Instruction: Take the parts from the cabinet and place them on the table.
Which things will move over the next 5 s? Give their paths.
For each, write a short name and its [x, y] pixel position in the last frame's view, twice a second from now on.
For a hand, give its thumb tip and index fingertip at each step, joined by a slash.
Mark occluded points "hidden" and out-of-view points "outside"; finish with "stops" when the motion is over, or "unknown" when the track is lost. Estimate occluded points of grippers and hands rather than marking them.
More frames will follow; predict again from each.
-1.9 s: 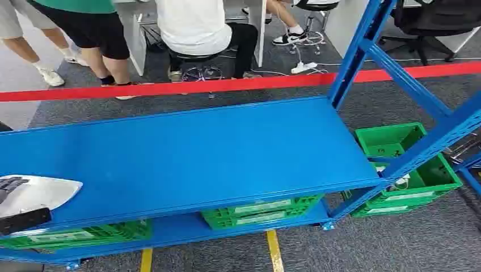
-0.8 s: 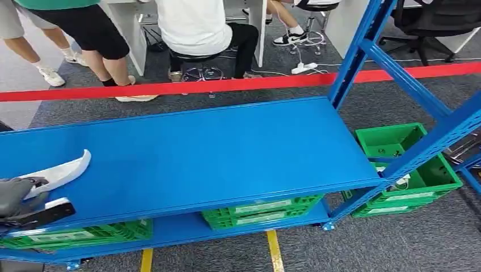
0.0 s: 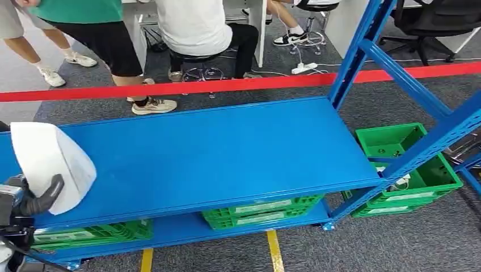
white curved plastic cover: [53, 166] [41, 161] [27, 159] [12, 161] [3, 166] [2, 176] [1, 184] [1, 183] [1, 183] [1, 188] [1, 189]
left robot hand: [58, 177]/[41, 167] [44, 173]/[27, 164] [30, 173]/[15, 164] [15, 177]/[6, 166] [6, 179]/[0, 167] outside outside outside outside outside outside

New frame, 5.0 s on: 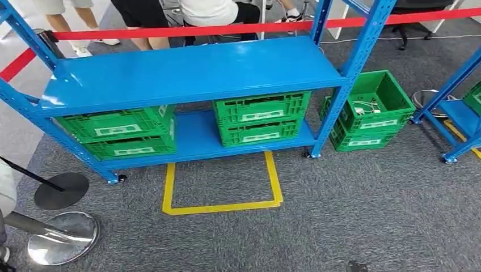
white curved plastic cover: [1, 189] hidden hidden [0, 198] hidden hidden [1, 195] [2, 197] [2, 200] [3, 197] [3, 193]

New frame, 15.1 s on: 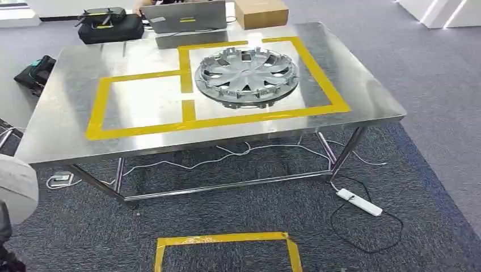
white curved plastic cover: [7, 189] [7, 184] [7, 179] [18, 162] [36, 136] [103, 130] [151, 143] [145, 147] [143, 148] [146, 148] [148, 149]
left robot hand: [1, 204]/[0, 192] [2, 199]/[0, 187] [3, 194]/[0, 182] [22, 180]/[13, 168] [52, 159]/[35, 148] [116, 147]/[102, 137] [159, 152]/[155, 142] [158, 157]/[159, 147] [148, 161]/[148, 146] [131, 166]/[127, 140] [115, 171]/[107, 134]

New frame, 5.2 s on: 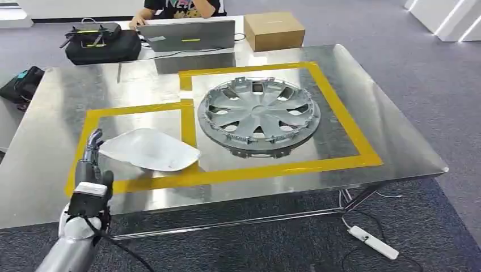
white curved plastic cover: [150, 150] [152, 150] [156, 150] [139, 142] [157, 128] [165, 113] [177, 98] [177, 83] [194, 71] [220, 64] [261, 62]
left robot hand: [108, 173]/[99, 131] [68, 198]/[57, 147] [55, 204]/[45, 150] [53, 210]/[39, 154] [50, 210]/[32, 157] [47, 211]/[29, 159] [43, 210]/[24, 158] [45, 207]/[26, 156] [41, 207]/[20, 156] [44, 210]/[23, 157] [40, 210]/[18, 159]

